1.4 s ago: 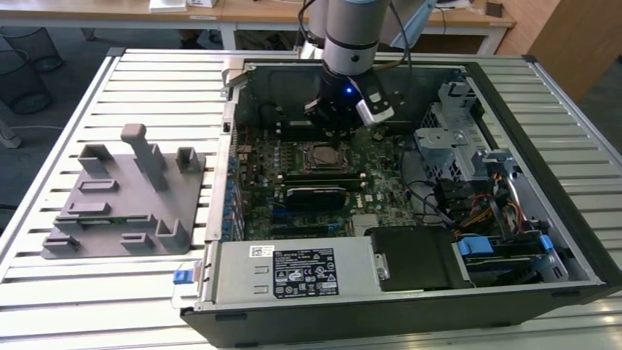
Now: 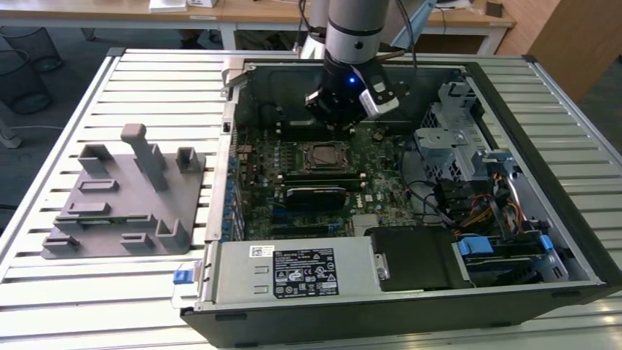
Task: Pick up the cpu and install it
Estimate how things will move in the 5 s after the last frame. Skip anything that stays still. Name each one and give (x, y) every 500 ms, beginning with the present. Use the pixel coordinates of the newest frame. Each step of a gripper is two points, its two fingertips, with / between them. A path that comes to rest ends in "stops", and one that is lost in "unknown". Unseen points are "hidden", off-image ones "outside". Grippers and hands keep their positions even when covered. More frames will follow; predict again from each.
gripper: (335, 142)/(334, 143) (335, 145)/(335, 145) (336, 149)/(335, 149) (336, 151)/(335, 151) (336, 147)/(335, 147) (335, 146)/(335, 146) (333, 147)/(333, 147) (334, 153)/(333, 153) (334, 158)/(334, 158) (333, 160)/(333, 160) (330, 163)/(330, 163)

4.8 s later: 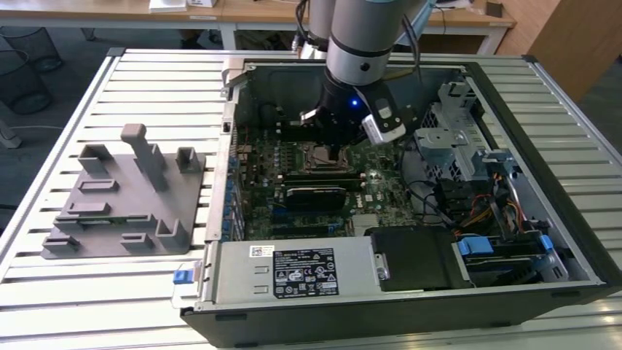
thin metal socket lever: (341, 157) (338, 159) (335, 160) (332, 161) (332, 162) (332, 163) (331, 164) stops
gripper: (332, 162)/(331, 162) (327, 164)/(327, 164) (320, 165)/(319, 165) (317, 167)/(317, 167) (317, 167)/(317, 167) (317, 168)/(316, 168) (314, 170)/(314, 170) (313, 172)/(312, 172) (311, 174)/(311, 174) stops

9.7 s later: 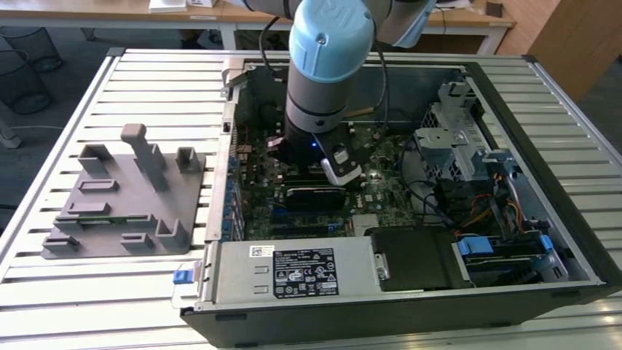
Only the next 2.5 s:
gripper: (302, 174)/(302, 174) (302, 174)/(301, 174) (302, 171)/(301, 171) (302, 166)/(301, 166) (302, 161)/(302, 161) (302, 158)/(302, 158)

